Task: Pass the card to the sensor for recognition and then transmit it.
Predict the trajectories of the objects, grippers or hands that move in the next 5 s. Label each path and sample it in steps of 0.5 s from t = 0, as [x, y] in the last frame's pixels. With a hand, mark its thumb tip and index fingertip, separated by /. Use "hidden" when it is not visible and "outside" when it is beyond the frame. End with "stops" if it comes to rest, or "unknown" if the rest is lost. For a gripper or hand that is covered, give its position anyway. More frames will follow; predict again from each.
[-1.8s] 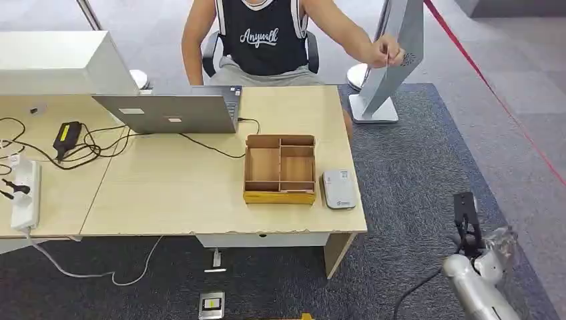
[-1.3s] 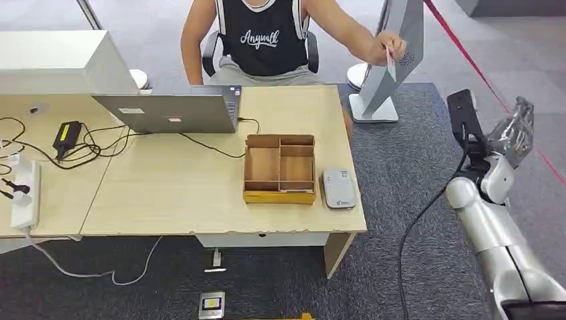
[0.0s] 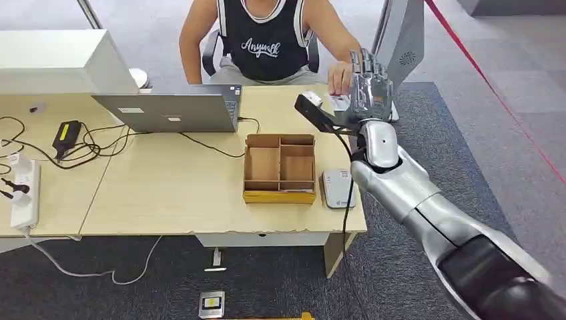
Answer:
white printed ID card: [341, 101] [337, 102] [337, 102] [337, 103] [343, 122] [352, 156] [346, 174] [342, 182] [342, 187] [345, 189] [350, 161]
right robot hand: [333, 110]/[354, 51] [329, 109]/[342, 63] [330, 105]/[334, 80] [332, 104]/[331, 93] [340, 124]/[338, 115] [350, 156]/[348, 147] [346, 173]/[344, 165] [342, 182]/[340, 175] [342, 187]/[339, 179] [345, 188]/[342, 181] [348, 161]/[346, 152]
human hand on the right: [331, 90]/[337, 94] [326, 92]/[332, 95] [321, 93]/[326, 98] [306, 99]/[311, 104] [290, 109]/[296, 113] [294, 113]/[300, 117] [293, 114]/[299, 117] [291, 113]/[297, 116] [291, 112]/[297, 115] [291, 113]/[298, 116] [295, 86]/[302, 91]

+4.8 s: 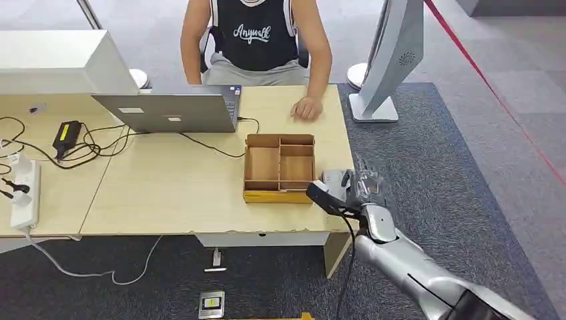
white printed ID card: [348, 187] [353, 120] [316, 111] [294, 106] hidden hidden [318, 110] stops
right robot hand: [347, 187]/[343, 179] [351, 122]/[351, 110] [315, 113]/[313, 102] [292, 112]/[291, 93] [287, 124]/[295, 81] [290, 129]/[300, 78] [292, 151]/[299, 99] [289, 182]/[292, 127] [288, 200]/[289, 146] [291, 204]/[290, 152] [294, 208]/[291, 159]
human hand on the right: [291, 115]/[297, 118] [301, 43]/[309, 50] [292, 75]/[299, 85] [291, 94]/[298, 106] [304, 91]/[313, 105] [312, 94]/[323, 106] [310, 101]/[328, 111] [310, 105]/[329, 114] stops

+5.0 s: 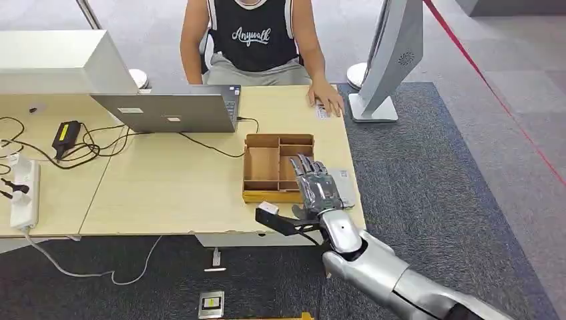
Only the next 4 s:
thin white card: [296, 190] [296, 190] [296, 190] [296, 190] [297, 190] [298, 189] [297, 179] [298, 134] [297, 109]
right robot hand: [294, 208]/[291, 159] [299, 205]/[297, 157] [297, 205]/[295, 158] [297, 207]/[294, 162] [296, 200]/[294, 172] [294, 193]/[294, 182] [295, 179]/[294, 167] [298, 131]/[295, 120] [297, 107]/[295, 96]
human hand on the right: [312, 105]/[329, 114] [312, 105]/[329, 114] [312, 105]/[327, 112] [312, 105]/[329, 114] [312, 105]/[329, 114] [312, 105]/[329, 114] [312, 104]/[328, 113] [294, 45]/[302, 41] [288, 79]/[295, 86]

